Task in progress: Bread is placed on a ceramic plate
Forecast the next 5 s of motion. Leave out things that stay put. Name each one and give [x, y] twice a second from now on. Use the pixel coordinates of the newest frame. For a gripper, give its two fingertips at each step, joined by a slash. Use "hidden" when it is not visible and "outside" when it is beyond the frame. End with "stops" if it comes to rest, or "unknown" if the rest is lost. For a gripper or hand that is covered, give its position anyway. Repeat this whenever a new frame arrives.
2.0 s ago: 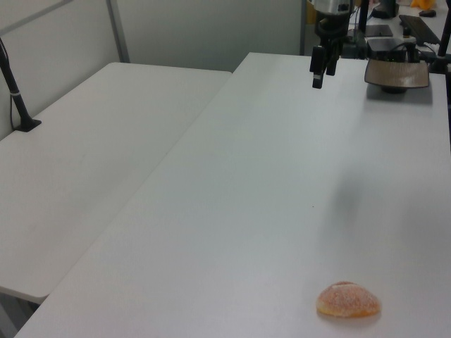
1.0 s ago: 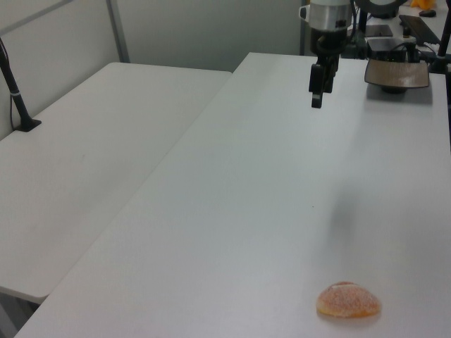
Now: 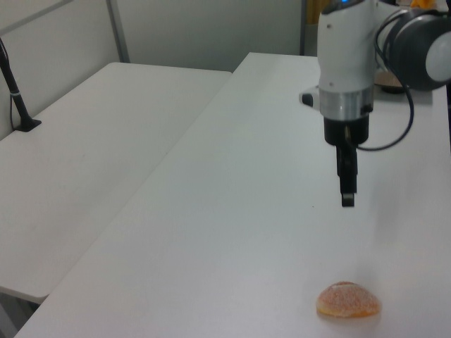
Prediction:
sugar-dusted bread roll: [348, 301] [348, 301] [348, 301] [348, 301] [348, 301] [346, 299] [331, 277] [300, 221] [286, 176] [289, 137] [303, 108]
gripper: [345, 179]/[347, 203] [360, 218]/[367, 250] [351, 247]/[355, 281] [356, 253]/[362, 289] [352, 272]/[357, 308] [349, 284]/[353, 310] [342, 283]/[343, 298] [305, 218]/[302, 229] [293, 175]/[289, 184] [294, 138]/[290, 144] [307, 109]/[303, 114]

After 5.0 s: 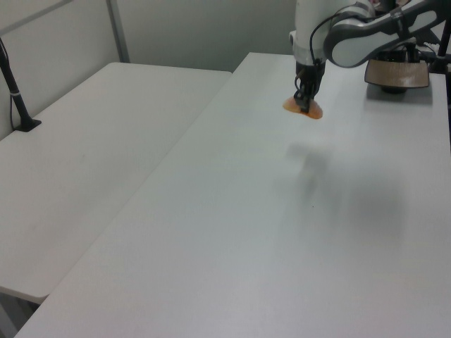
sugar-dusted bread roll: [303, 108] [330, 79] [356, 65] [383, 59] [402, 64] [398, 77] [402, 74] stops
gripper: [308, 108]/[304, 113] [335, 78]/[331, 83] [360, 65]/[358, 69] [388, 58]/[386, 62] [411, 62]/[409, 66] [411, 59]/[404, 67] [409, 59]/[402, 68] [395, 47]/[387, 53] [367, 43]/[355, 47] [352, 46]/[340, 53] [340, 58]/[327, 68]

